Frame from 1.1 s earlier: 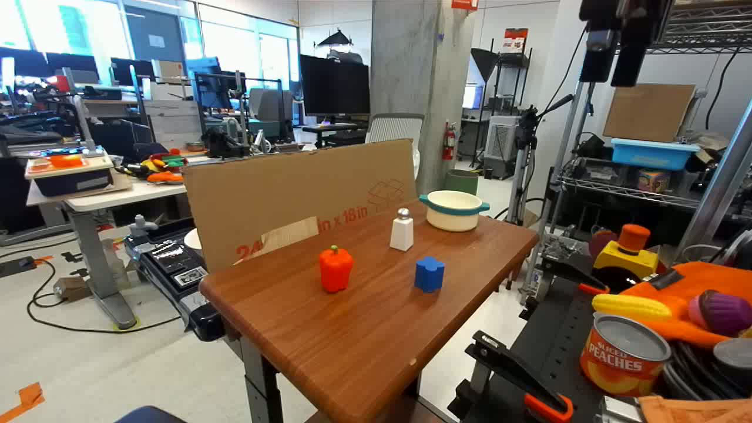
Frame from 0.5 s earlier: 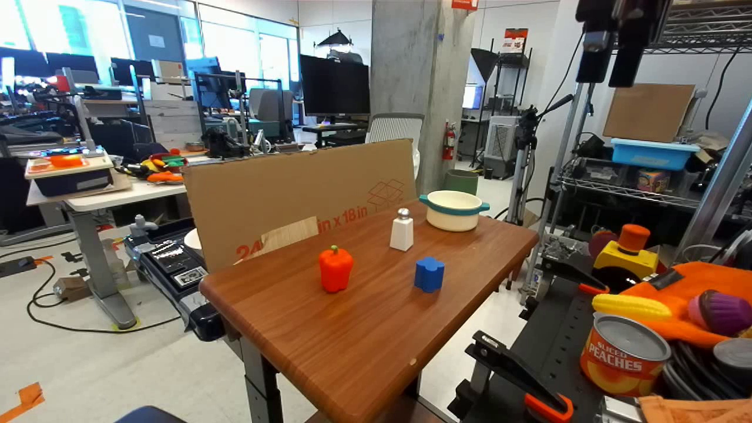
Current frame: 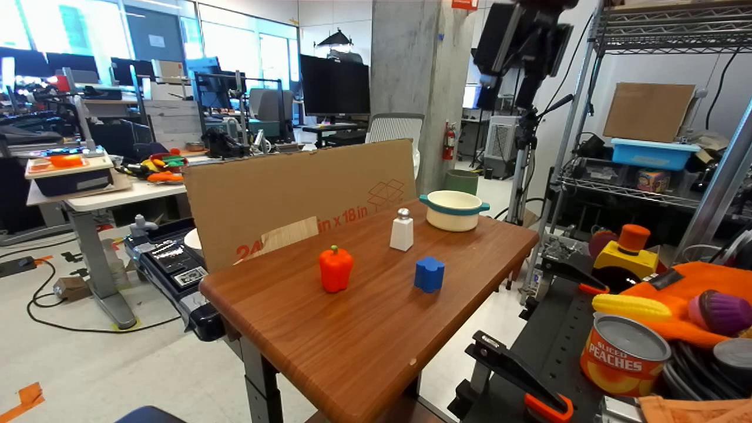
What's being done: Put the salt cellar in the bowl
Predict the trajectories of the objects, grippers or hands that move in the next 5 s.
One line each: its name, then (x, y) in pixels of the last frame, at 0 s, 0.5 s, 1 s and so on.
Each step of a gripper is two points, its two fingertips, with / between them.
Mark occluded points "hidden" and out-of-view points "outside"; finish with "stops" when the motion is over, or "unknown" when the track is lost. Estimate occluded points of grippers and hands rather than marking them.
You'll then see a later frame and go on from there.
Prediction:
white salt cellar with silver cap: (402, 231) (402, 231) (402, 231) (402, 231) (402, 231) (401, 232) (411, 220) (436, 189) (461, 157) (471, 154) (468, 171)
gripper: (520, 108)/(485, 110) (472, 158)/(440, 167) (443, 186)/(412, 198) (415, 201)/(383, 215) (413, 216)/(382, 233) (409, 223)/(388, 236) (410, 223)/(399, 231) (412, 173)/(400, 178) (467, 142)/(455, 145) (481, 147)/(469, 150) (476, 169)/(464, 173)

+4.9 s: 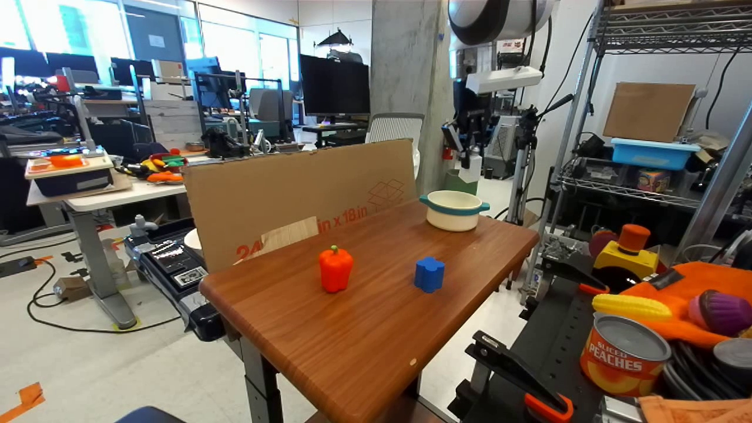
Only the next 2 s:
white salt cellar with silver cap: (471, 166) (460, 187) (456, 204) stops
gripper: (479, 164)/(467, 167) (468, 182)/(456, 185) (461, 203)/(450, 207) (462, 201)/(448, 208) (462, 161)/(439, 172)

